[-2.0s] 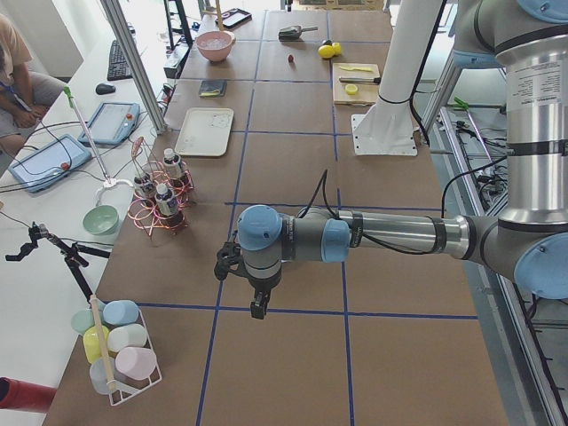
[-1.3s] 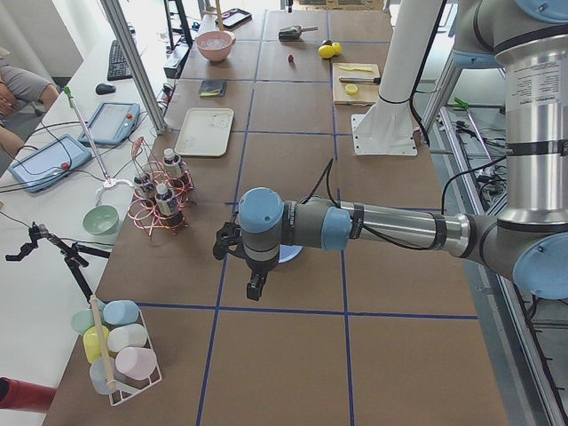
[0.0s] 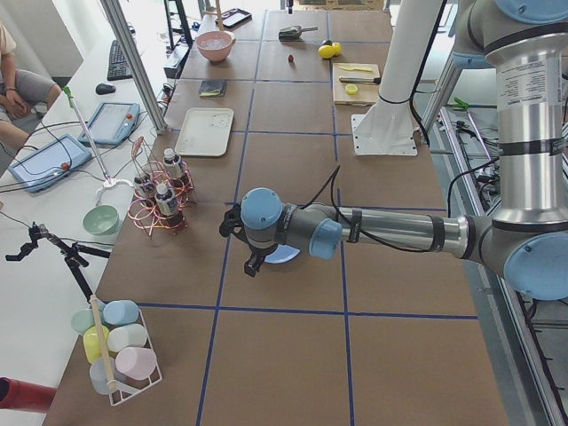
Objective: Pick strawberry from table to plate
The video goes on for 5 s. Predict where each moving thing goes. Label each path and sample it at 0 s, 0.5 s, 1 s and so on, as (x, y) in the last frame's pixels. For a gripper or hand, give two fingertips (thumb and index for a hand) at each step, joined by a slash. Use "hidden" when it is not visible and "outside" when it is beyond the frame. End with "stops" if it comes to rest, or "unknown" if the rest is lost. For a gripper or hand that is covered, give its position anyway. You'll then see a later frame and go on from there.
blue plate: (276, 239) (276, 239) (276, 239) (276, 239) (276, 239) (275, 231) (272, 218) hidden hidden hidden (286, 128)
hand on the left: (22, 106)/(26, 114) (33, 109)/(36, 115) (42, 110)/(44, 116) outside outside outside outside outside outside outside outside
hand on the right: (15, 101)/(26, 110) (29, 103)/(37, 110) (40, 103)/(47, 109) (45, 98)/(49, 104) (49, 93)/(51, 99) outside outside outside outside outside outside
robot's left gripper: (256, 269)/(271, 243) (257, 269)/(272, 246) (251, 267)/(265, 245) (252, 269)/(266, 248) (257, 270)/(270, 250) (259, 266)/(267, 255) (260, 246)/(261, 245) (254, 214)/(254, 213) (266, 164)/(266, 163) (287, 143)/(287, 142) (288, 144)/(288, 143)

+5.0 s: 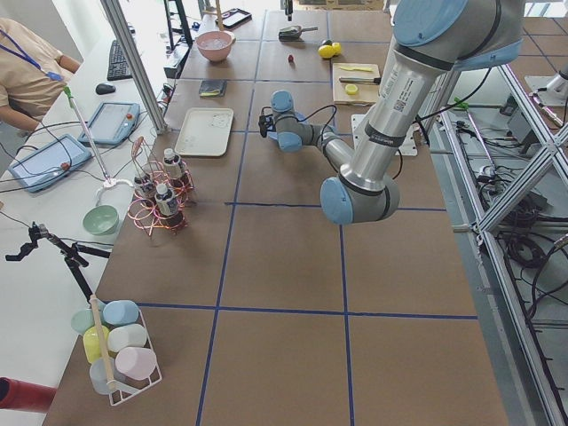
red strawberry: (290, 59) (290, 59) (290, 59) (290, 59) (290, 59) (290, 59) (290, 59) (290, 59) (288, 59) (285, 64) (287, 86)
robot's left gripper: (288, 144)/(288, 143) (288, 145)/(288, 144) (289, 147)/(288, 138) (284, 149)/(284, 137) (271, 175)/(275, 162) (269, 185)/(273, 171) (268, 185)/(273, 170) (268, 185)/(273, 170) (268, 186)/(273, 171) (265, 202)/(272, 188) (256, 232)/(268, 218)
robot's right gripper: (290, 23)/(288, 17) (290, 23)/(288, 18) (291, 26)/(287, 21) (289, 38)/(287, 33) (290, 55)/(289, 49) (292, 61)/(290, 53) (292, 63)/(291, 56) (292, 63)/(291, 59) (289, 62)/(289, 59) (285, 67)/(285, 65) (286, 89)/(287, 87)

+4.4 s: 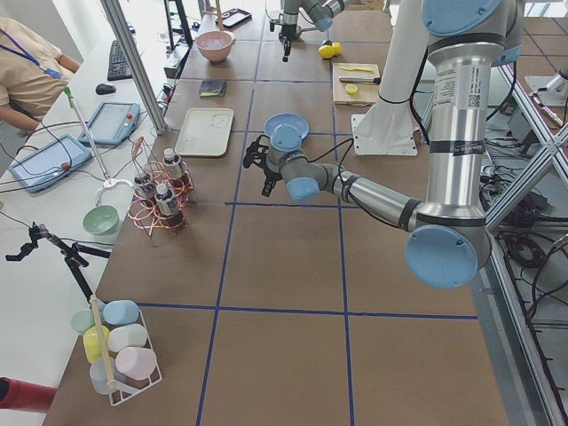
red strawberry: (285, 59) (287, 81) (289, 103) (289, 118) (288, 123) (286, 127) stops
robot's left gripper: (266, 195)/(273, 181) (259, 224)/(269, 211) (250, 257)/(268, 236) (251, 265)/(269, 244) (250, 265)/(269, 244) (250, 265)/(269, 244) (250, 265)/(269, 244) (250, 266)/(269, 245) (251, 266)/(269, 245) (250, 269)/(268, 248) (251, 281)/(267, 255)
robot's right gripper: (285, 63)/(285, 61) (285, 82)/(285, 81) (291, 107)/(292, 105) (286, 124)/(288, 121) (284, 130)/(286, 127) (284, 131)/(286, 127) (284, 130)/(286, 127) (284, 131)/(287, 127) (282, 127)/(289, 119) (284, 101)/(289, 93) (282, 73)/(283, 65)

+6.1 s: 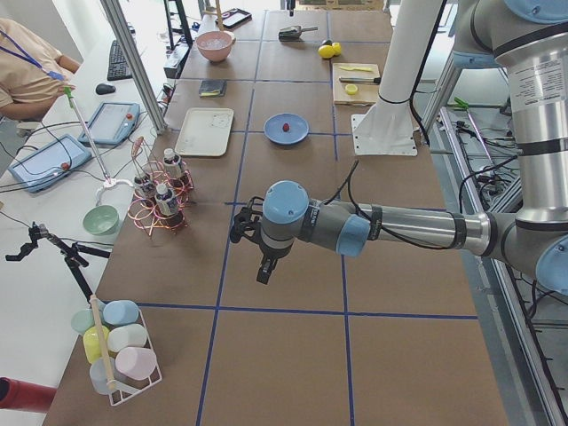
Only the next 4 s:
robot's left gripper: (265, 278)/(277, 250) (256, 295)/(271, 267) (249, 309)/(263, 280) (261, 318)/(271, 287) (269, 323)/(278, 291) (266, 320)/(274, 288) (266, 318)/(274, 286) (264, 316)/(272, 284) (260, 314)/(269, 282)

